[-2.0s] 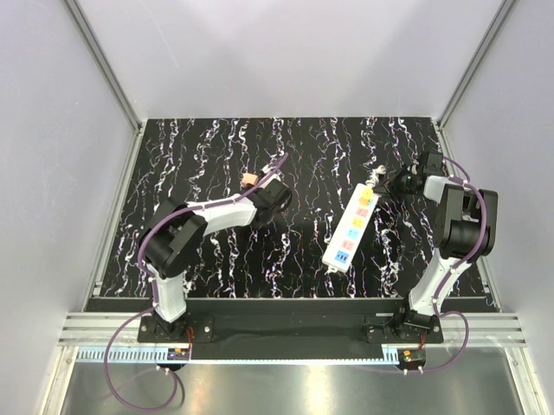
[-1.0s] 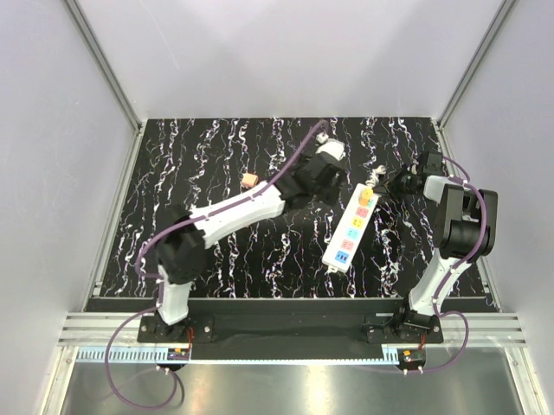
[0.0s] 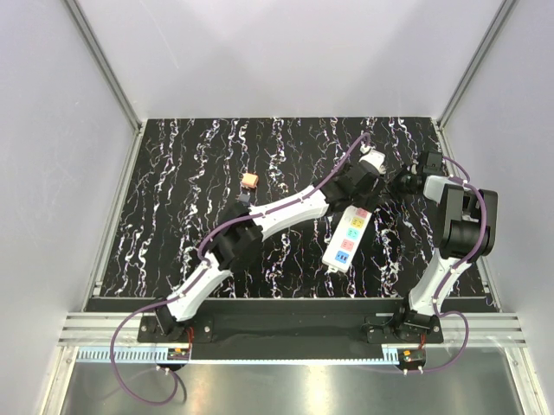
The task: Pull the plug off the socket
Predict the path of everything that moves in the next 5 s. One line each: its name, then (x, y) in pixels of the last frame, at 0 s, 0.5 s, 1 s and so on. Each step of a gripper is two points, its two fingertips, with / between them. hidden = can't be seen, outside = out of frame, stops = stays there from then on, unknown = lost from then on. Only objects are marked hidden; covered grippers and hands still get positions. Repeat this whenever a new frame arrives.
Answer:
robot's left gripper: (352, 190)/(373, 199) (357, 190)/(375, 199) (359, 194)/(373, 201) (363, 193)/(371, 196) (363, 193)/(370, 196) (362, 194)/(370, 196) (362, 194)/(370, 196) (363, 194)/(370, 197) (373, 190)/(380, 194) (348, 191)/(355, 195) (288, 211)/(295, 215)

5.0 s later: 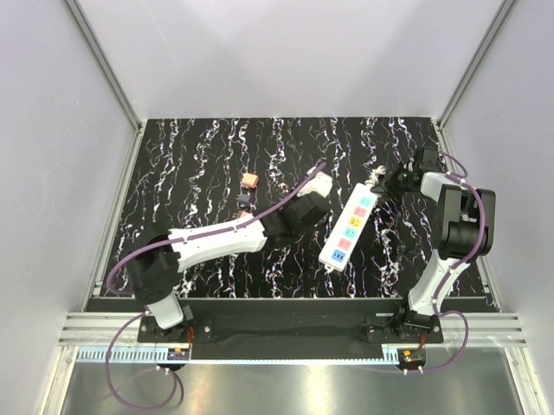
robot's left gripper: (295, 206)/(302, 210) (243, 234)/(251, 237) (234, 242)/(242, 245) (237, 238)/(244, 240) (237, 236)/(243, 238) (237, 235)/(244, 237) (237, 235)/(244, 238) (237, 236)/(243, 239) (239, 236)/(246, 239) (239, 234)/(256, 239) (244, 230)/(268, 234)

